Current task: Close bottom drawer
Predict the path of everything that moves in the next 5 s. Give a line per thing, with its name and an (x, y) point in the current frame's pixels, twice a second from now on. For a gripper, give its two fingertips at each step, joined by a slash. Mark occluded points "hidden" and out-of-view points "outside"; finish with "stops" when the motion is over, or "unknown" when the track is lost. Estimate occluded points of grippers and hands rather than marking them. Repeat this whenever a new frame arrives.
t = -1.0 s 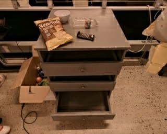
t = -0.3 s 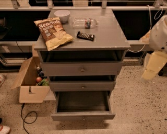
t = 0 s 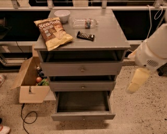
robot gripper with yellow fingers: (128, 57)/(129, 92) (116, 70)/(115, 102) (115, 74)/(114, 104) (105, 83)/(107, 113) (97, 92)/(102, 120) (94, 97)/(100, 123) (91, 102)/(98, 127) (89, 106)/(96, 129) (88, 108)/(96, 131) (93, 111)/(100, 132) (97, 116)/(102, 130)

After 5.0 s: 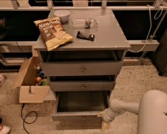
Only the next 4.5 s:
grey wooden drawer with knob: (83, 104) (83, 104) (83, 104) (83, 103) (83, 102) (83, 101) (83, 99) (83, 97) (83, 94) (83, 91)
robot gripper with yellow fingers: (97, 116)/(102, 130) (100, 121)/(101, 126) (102, 122)/(103, 123) (102, 118)/(103, 119) (102, 115)/(103, 117) (102, 114)/(103, 116) (103, 111)/(104, 113) (103, 108)/(104, 110) (102, 105)/(102, 107) (100, 100)/(101, 102)

